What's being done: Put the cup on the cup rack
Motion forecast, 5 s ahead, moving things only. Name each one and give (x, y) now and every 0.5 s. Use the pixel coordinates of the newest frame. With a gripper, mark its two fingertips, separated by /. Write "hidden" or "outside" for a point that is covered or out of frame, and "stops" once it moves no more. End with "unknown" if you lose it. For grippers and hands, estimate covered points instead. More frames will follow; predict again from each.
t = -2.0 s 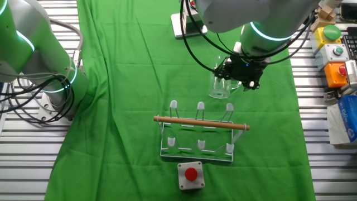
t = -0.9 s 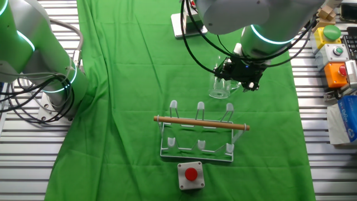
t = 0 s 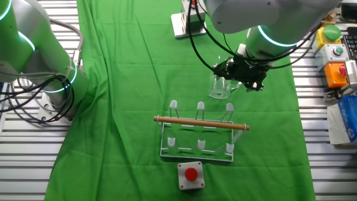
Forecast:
gripper: (219, 78)/(247, 89) (221, 79)/(243, 89) (220, 80)/(242, 90) (216, 81)/(236, 93) (215, 82)/(235, 93) (216, 82)/(236, 94) (217, 83)/(237, 94) (217, 83)/(237, 94) (215, 82)/(241, 93) (213, 86)/(242, 90) (214, 87)/(243, 87)

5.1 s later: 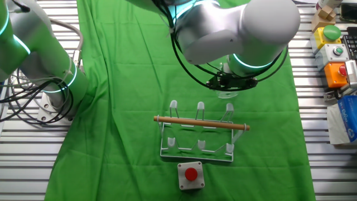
clear glass mug: (228, 78) (228, 78) (228, 78) (229, 78) (230, 78) (230, 78) (232, 78) (234, 78) (239, 78) (242, 79) (244, 80)
gripper: (215, 88)/(243, 86) (215, 88)/(243, 87) (215, 90)/(243, 89) (218, 90)/(240, 91) (218, 89)/(239, 92) (219, 89)/(239, 92) (220, 86)/(240, 90) (222, 86)/(243, 91) (228, 83)/(250, 90) (230, 80)/(253, 89) (233, 79)/(256, 89)

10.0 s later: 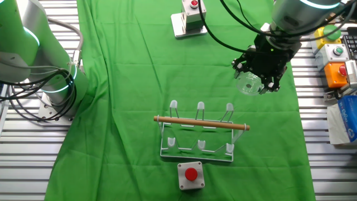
clear glass mug: (250, 79) (250, 78) (251, 77) (248, 79) (242, 84) (243, 84) (242, 84) (242, 84) (242, 84) (238, 90) (234, 102)
gripper: (238, 77)/(260, 91) (238, 77)/(260, 91) (239, 76)/(262, 89) (236, 77)/(263, 89) (229, 83)/(258, 95) (227, 83)/(256, 95) (230, 81)/(258, 95) (229, 81)/(256, 97) (229, 82)/(256, 97) (225, 87)/(254, 102) (219, 102)/(248, 116)

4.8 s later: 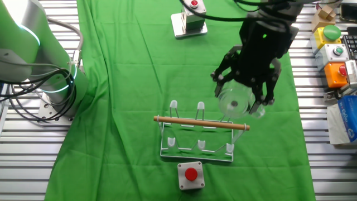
clear glass mug: (235, 99) (233, 106) (231, 109) (230, 110) (228, 111) stops
gripper: (220, 97)/(250, 112) (218, 105)/(248, 118) (217, 108)/(247, 119) (216, 109)/(247, 119) (215, 111)/(245, 120) stops

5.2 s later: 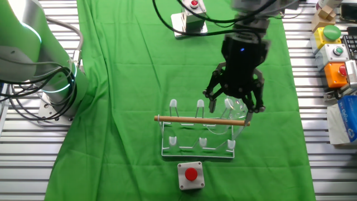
gripper: (214, 112)/(244, 122) (219, 106)/(250, 119) (228, 99)/(247, 113) (236, 99)/(241, 105) (239, 98)/(239, 98) stops

